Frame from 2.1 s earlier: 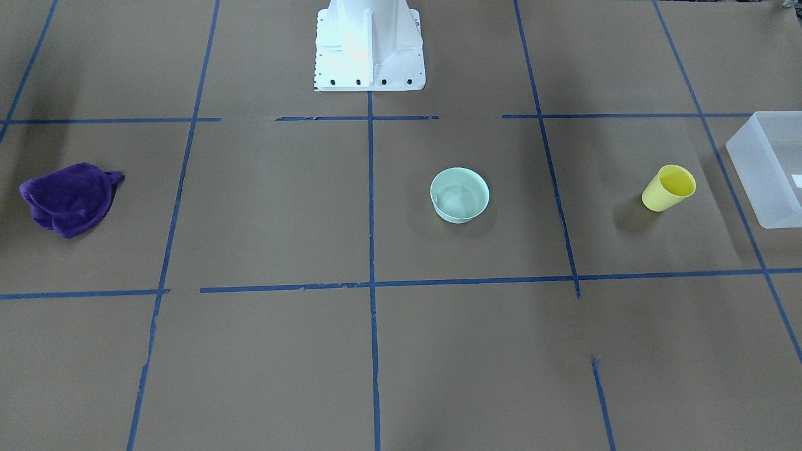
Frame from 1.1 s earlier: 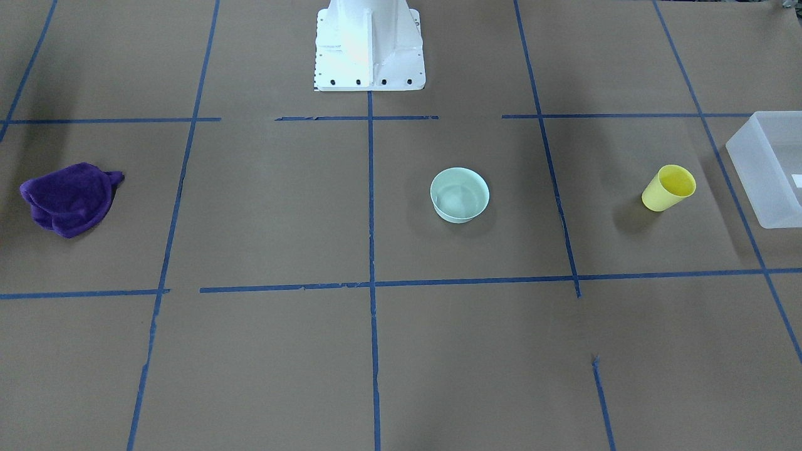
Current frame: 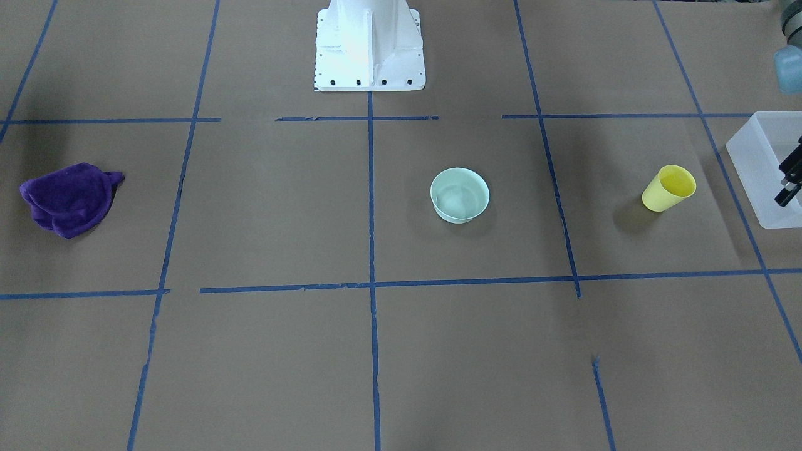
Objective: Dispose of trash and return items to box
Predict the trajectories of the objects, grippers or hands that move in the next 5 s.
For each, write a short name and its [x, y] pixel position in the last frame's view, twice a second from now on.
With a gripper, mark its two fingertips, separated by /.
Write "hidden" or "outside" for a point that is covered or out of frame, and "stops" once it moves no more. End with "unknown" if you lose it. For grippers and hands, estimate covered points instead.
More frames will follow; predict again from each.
yellow cup: [668, 188] [668, 188] [668, 188] [667, 187] [666, 183] [670, 160] hidden hidden hidden [782, 153] [781, 153]
robot's left gripper: outside/[780, 204] [757, 204]/[714, 196] [717, 192]/[693, 188] [696, 191]/[677, 187] [683, 181]/[682, 181] [728, 149]/[726, 149] outside outside outside outside outside/[798, 143]

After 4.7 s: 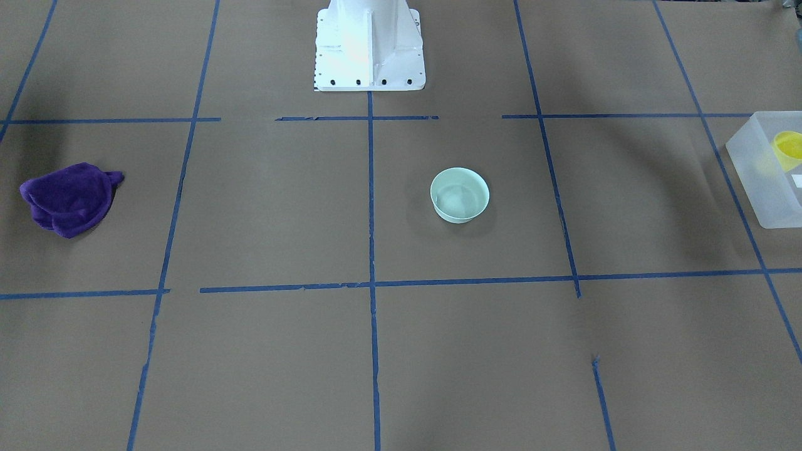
purple cloth: [70, 199] [70, 199] [70, 199] [70, 199] [71, 199] [72, 200] [74, 200] [75, 201] [76, 201] [67, 201] [28, 197]
robot's left gripper: outside outside/[798, 143] outside outside stops
robot's right gripper: outside outside outside [47, 172]/outside [53, 174]/[17, 187] [62, 182]/[27, 194] [51, 190]/[0, 195] [61, 190]/[13, 193] [82, 191]/[37, 194] [76, 190]/[57, 193] [5, 184]/[1, 185]

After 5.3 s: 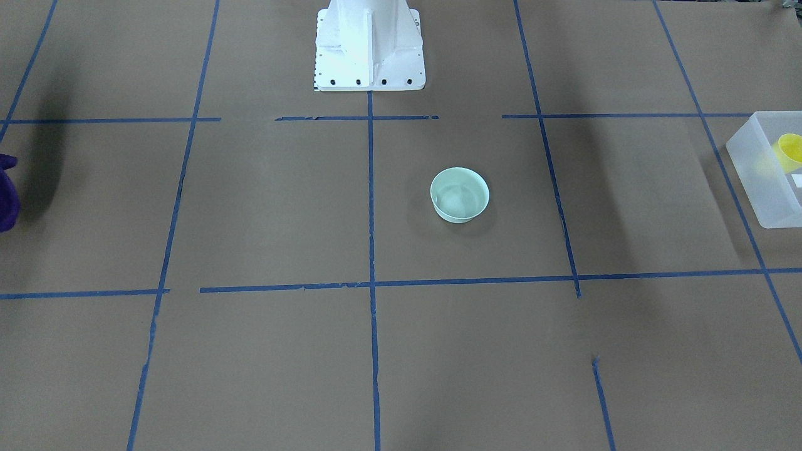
pale green bowl: [459, 195] [459, 195] [459, 195] [459, 195] [459, 195] [459, 195] [473, 191] [529, 174] [585, 156] [628, 143] hidden
robot's left gripper: outside outside outside/[781, 172] [692, 179]/[643, 170] [563, 176]/[524, 176] [514, 188]/[484, 192] [493, 180]/[468, 184] [483, 179]/[482, 179] [562, 154]/[561, 154] [788, 157]/[786, 157] outside

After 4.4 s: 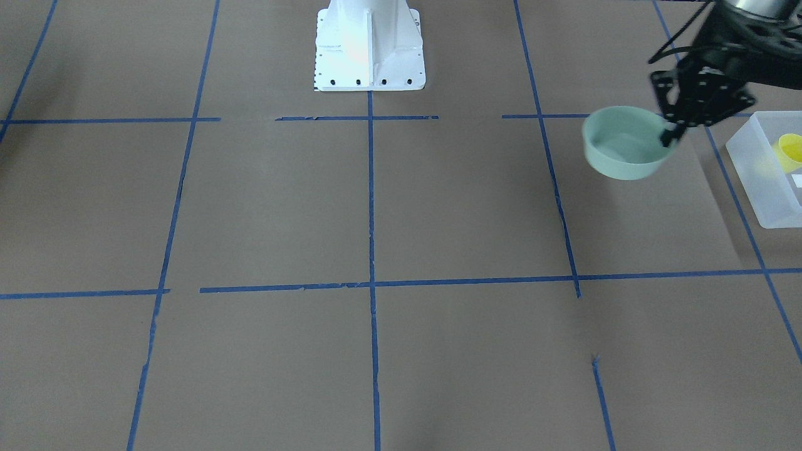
robot's left gripper: [724, 151]/[722, 151] outside outside outside outside outside outside outside outside/[793, 130] outside/[795, 133] outside

